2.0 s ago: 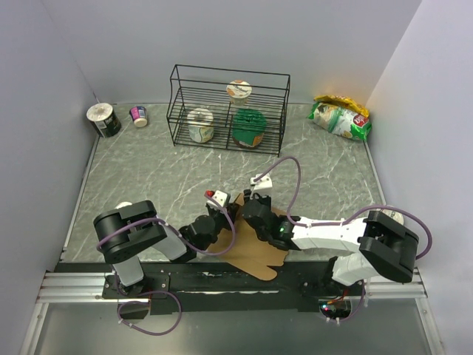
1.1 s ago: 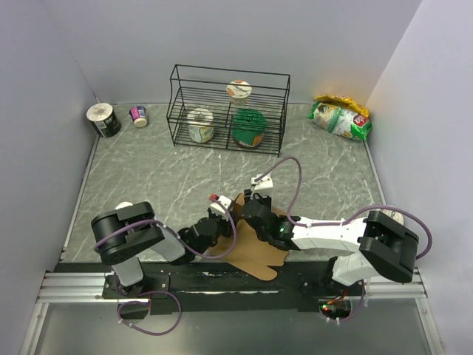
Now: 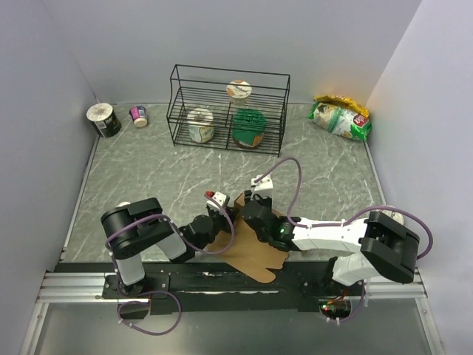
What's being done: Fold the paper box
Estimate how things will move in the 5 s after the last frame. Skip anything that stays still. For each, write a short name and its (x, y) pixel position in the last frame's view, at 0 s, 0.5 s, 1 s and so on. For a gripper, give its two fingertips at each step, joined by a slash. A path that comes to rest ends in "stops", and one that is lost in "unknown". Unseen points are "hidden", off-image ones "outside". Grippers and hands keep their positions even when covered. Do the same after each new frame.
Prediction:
brown paper box: (250, 238) (250, 238) (250, 238) (250, 238) (248, 239) (248, 239) (249, 239) (249, 239) (253, 247) (254, 254) (254, 257)
robot's left gripper: (238, 209)/(239, 209) (238, 209)/(240, 210) (232, 216)/(244, 221) (232, 207)/(244, 213) (237, 205)/(242, 208) (238, 205)/(239, 205) (239, 205)/(240, 205) (229, 203)/(244, 208) (219, 204)/(239, 213) (224, 190)/(243, 196) (234, 207)/(245, 209)
robot's right gripper: (249, 198)/(257, 197) (250, 198)/(258, 197) (250, 198)/(259, 197) (251, 199)/(259, 198) (251, 199)/(259, 198) (249, 199)/(258, 198) (250, 199)/(258, 198) (250, 199)/(259, 198) (251, 204)/(270, 201) (251, 211)/(271, 205) (249, 215)/(267, 207)

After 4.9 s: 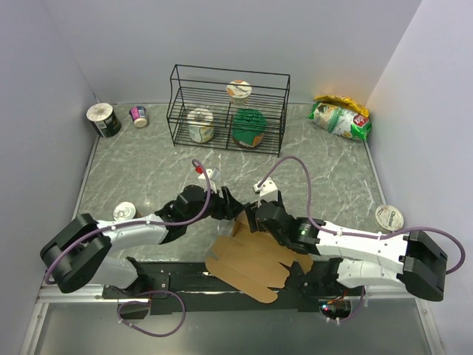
brown paper box: (254, 257) (254, 257) (247, 261) (242, 263) (242, 264) (243, 264) (243, 266) (244, 269) (244, 269) (244, 265) (244, 263)
robot's left gripper: (233, 204)/(245, 206) (237, 215)/(242, 215) (241, 219)/(243, 219) (237, 221)/(239, 221) (237, 222)/(238, 221) (237, 222)/(238, 221) (235, 223)/(237, 222) (212, 221)/(227, 219) (198, 218)/(214, 219) (211, 223)/(227, 233) (227, 221)/(240, 234)
robot's right gripper: (249, 215)/(267, 207) (248, 215)/(266, 207) (249, 215)/(266, 208) (250, 217)/(268, 210) (250, 218)/(269, 210) (247, 235)/(267, 220) (243, 248)/(262, 230) (244, 243)/(256, 230) (238, 233)/(249, 217) (236, 236)/(251, 215) (245, 223)/(263, 205)

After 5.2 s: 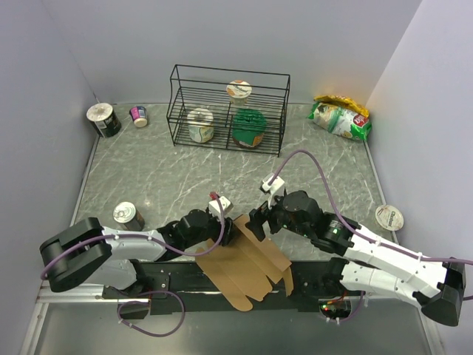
brown paper box: (245, 262) (242, 256) (232, 233) (228, 224) (228, 223) (228, 222) stops
robot's left gripper: (229, 221)/(238, 230) (233, 218)/(236, 220) (207, 201)/(211, 202) (198, 199)/(201, 200) (198, 199)/(201, 199) (198, 199)/(201, 199) (199, 199)/(201, 199) (200, 199)/(201, 199) (202, 199)/(204, 199) stops
robot's right gripper: (246, 223)/(264, 206) (251, 213)/(272, 200) (244, 189)/(265, 183) (237, 191)/(258, 192) (238, 194)/(259, 197) (238, 196)/(257, 201) (246, 201)/(266, 204) (246, 206)/(265, 210) (252, 190)/(270, 196) (256, 188)/(273, 193) (244, 194)/(263, 197)

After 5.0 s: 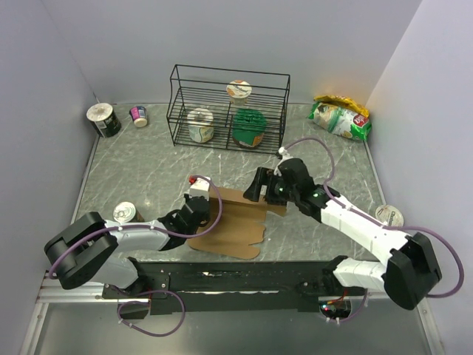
robot's right gripper: (244, 195)/(263, 197) (244, 196)/(263, 199) (239, 196)/(256, 201) (241, 195)/(251, 198) (253, 208)/(269, 212) (257, 219)/(273, 222) (256, 209)/(271, 212) (254, 204)/(265, 206) (256, 201)/(263, 202) (251, 201)/(254, 201) (250, 202)/(253, 202)

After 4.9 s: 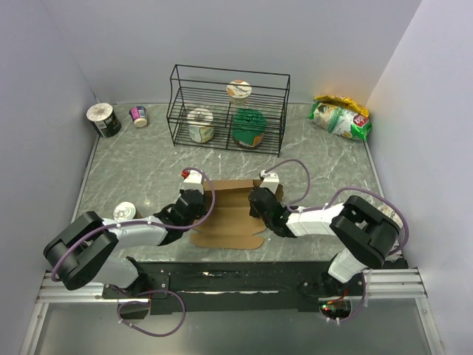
robot's right gripper: (250, 202)/(253, 202) (243, 203)/(260, 203) (250, 217)/(270, 209) (257, 188)/(277, 186) (250, 191)/(267, 194) (251, 191)/(264, 195) (249, 195)/(263, 199) (257, 198)/(267, 197) (262, 198)/(269, 197) (267, 200)/(267, 200) (262, 203)/(262, 203)

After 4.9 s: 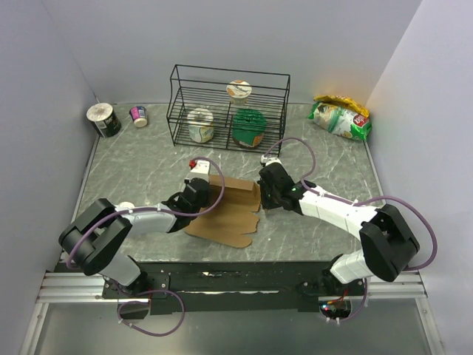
brown paper box: (225, 210) (225, 211) (225, 211) (227, 211) (232, 210) stops
robot's left gripper: (204, 190)/(205, 190) (204, 190)/(205, 190) (204, 190)/(205, 190) (207, 191)/(209, 191) (209, 192)/(210, 192) (208, 197)/(221, 201) (202, 194)/(223, 199) (194, 189)/(209, 187) (199, 190)/(208, 188) (205, 188)/(208, 188) (205, 185)/(208, 185)
robot's right gripper: (263, 202)/(263, 202) (261, 204)/(261, 204) (260, 204)/(260, 204) (248, 199)/(248, 199) (252, 200)/(252, 200) (258, 203)/(258, 203) (258, 201)/(259, 201) (257, 201)/(258, 201) (256, 201)/(257, 201) (252, 200)/(260, 200) (257, 192)/(277, 190)

